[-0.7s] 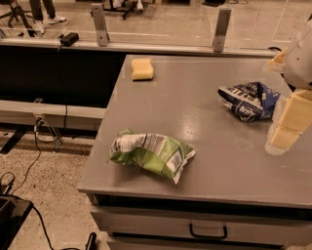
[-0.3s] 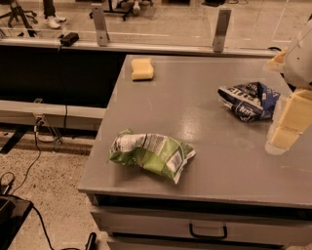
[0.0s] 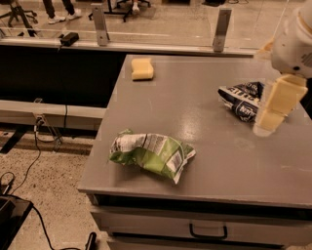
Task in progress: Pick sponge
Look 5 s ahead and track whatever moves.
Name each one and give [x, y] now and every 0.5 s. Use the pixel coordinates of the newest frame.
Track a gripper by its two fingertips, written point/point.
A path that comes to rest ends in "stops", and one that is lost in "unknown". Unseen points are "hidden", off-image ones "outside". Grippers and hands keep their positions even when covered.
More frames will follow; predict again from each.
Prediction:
robot gripper with yellow fingers: [261, 132]/[255, 56] [225, 94]/[227, 29] [195, 71]/[206, 15] [177, 60]/[195, 10] [174, 59]/[194, 13] [165, 54]/[191, 19] [157, 57]/[186, 28] [149, 64]/[179, 38] [140, 71]/[172, 48] [134, 76]/[166, 53] [134, 76]/[159, 58]

